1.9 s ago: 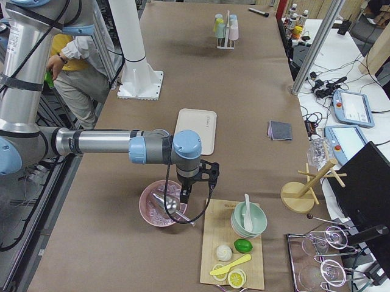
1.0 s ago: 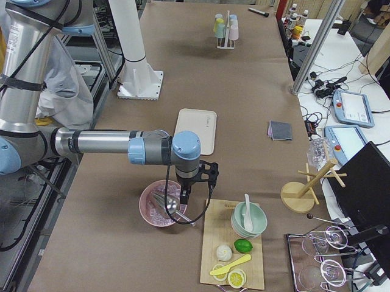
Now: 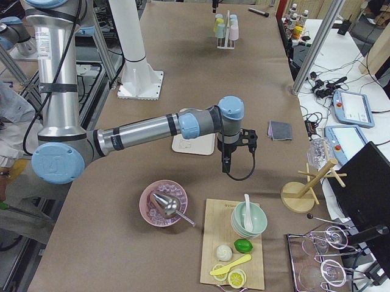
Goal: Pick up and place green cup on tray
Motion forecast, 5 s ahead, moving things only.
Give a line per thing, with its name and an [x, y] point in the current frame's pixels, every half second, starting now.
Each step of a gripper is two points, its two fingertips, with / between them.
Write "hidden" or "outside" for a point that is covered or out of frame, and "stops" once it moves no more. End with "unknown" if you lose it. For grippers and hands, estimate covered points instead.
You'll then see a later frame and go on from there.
robot's left gripper: [215, 8]/[213, 13] [208, 16]/[204, 22] [200, 24]/[196, 30] [194, 30]/[190, 37] [190, 34]/[187, 42] [188, 35]/[183, 43] [188, 29]/[182, 38] [195, 23]/[187, 33] [201, 18]/[194, 28] [203, 15]/[197, 25] [205, 15]/[199, 24]
robot's right gripper: [225, 154]/[225, 171] [228, 139]/[227, 156] [217, 136]/[217, 151] [206, 141]/[204, 156] [200, 143]/[199, 156] [201, 148]/[200, 161] [200, 149]/[198, 161] [198, 148]/[197, 158] [197, 150]/[196, 158] [196, 152]/[195, 159] [195, 154]/[195, 158]

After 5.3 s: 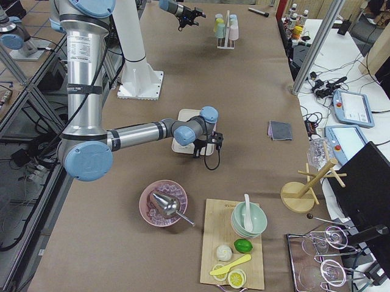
cream rectangular tray: [194, 131] [195, 131] [195, 131] [196, 126] [197, 122] [199, 114] [203, 102] [206, 92] [209, 85] [211, 77] [211, 76]
robot's left gripper: [205, 17]/[199, 24] [206, 19]/[200, 22] [204, 23]/[200, 24] [203, 31]/[199, 29] [203, 33]/[200, 30] [206, 32]/[203, 28] [208, 30]/[205, 28] [209, 34]/[206, 31] [210, 34]/[207, 31] [212, 33]/[209, 30] [215, 34]/[211, 31]
robot's right gripper: [195, 154]/[195, 158] [196, 155]/[195, 156] [196, 154]/[196, 155] [197, 148]/[197, 149] [197, 140]/[197, 141] [199, 135]/[199, 136] [203, 127]/[203, 128] [212, 112]/[212, 113] [212, 100]/[212, 101] [213, 92]/[213, 93] [211, 88]/[211, 89]

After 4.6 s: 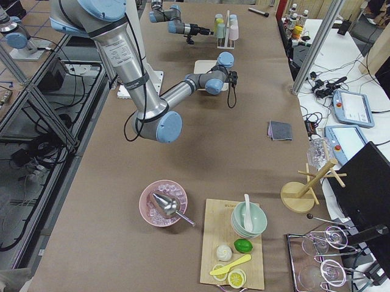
robot's left gripper: [213, 33]/[209, 30] [215, 34]/[211, 31] [217, 33]/[213, 31] [218, 34]/[214, 31] [220, 33]/[216, 31] [221, 33]/[217, 30] [222, 33]/[218, 30] stops
robot's right gripper: [213, 91]/[213, 92] [211, 88]/[211, 89] [211, 91]/[211, 92] [211, 90]/[211, 94] [216, 87]/[215, 100] [225, 99]/[226, 114] [222, 119]/[226, 135] [229, 156]/[233, 172] [227, 175]/[228, 194] [214, 178]/[213, 198] [212, 180]/[212, 199]

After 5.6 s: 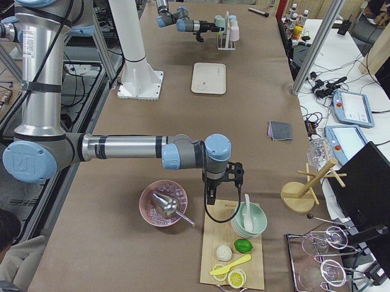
pale green cup: [221, 26] [220, 22] [220, 18] [219, 18] [218, 21] [216, 24] [214, 26] [212, 29] [211, 37] [210, 46] [209, 54]
robot's left gripper: [223, 29]/[220, 26] [223, 26]/[220, 24] [222, 22]/[220, 20] [223, 19]/[220, 19] [222, 19]/[219, 25] [221, 19]/[218, 27] [219, 21]/[216, 30] [215, 25]/[212, 34] [212, 33]/[210, 42] [213, 46]/[210, 53] [213, 51]/[211, 58]
robot's right gripper: [211, 181]/[210, 201] [208, 184]/[207, 204] [204, 186]/[203, 207] [202, 188]/[201, 209] [202, 190]/[201, 211] [202, 191]/[201, 212] [201, 192]/[200, 214] stops

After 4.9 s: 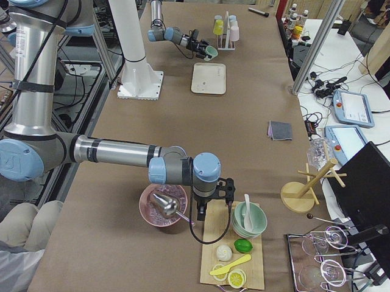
pale green cup: [209, 53] [211, 56] [214, 62] [217, 68] [217, 68] [217, 70] [217, 70] [217, 70] stops
robot's left gripper: [213, 51]/[211, 58] [214, 53]/[213, 60] [217, 59]/[216, 66] [220, 64]/[219, 72] [220, 66]/[219, 74] [220, 66]/[219, 74] [220, 66]/[219, 75] [220, 66]/[219, 74] [219, 66]/[218, 74] [217, 67]/[216, 74] [216, 67]/[215, 75]

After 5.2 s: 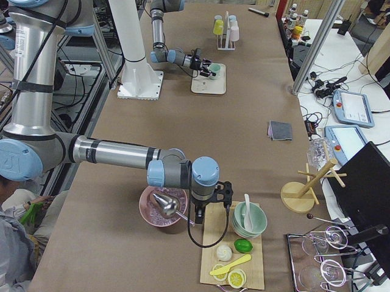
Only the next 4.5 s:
robot's left gripper: [216, 67]/[215, 75] [216, 65]/[215, 73] [217, 57]/[215, 66] [216, 41]/[214, 49] [222, 27]/[220, 34] [232, 10]/[231, 17] outside outside outside outside

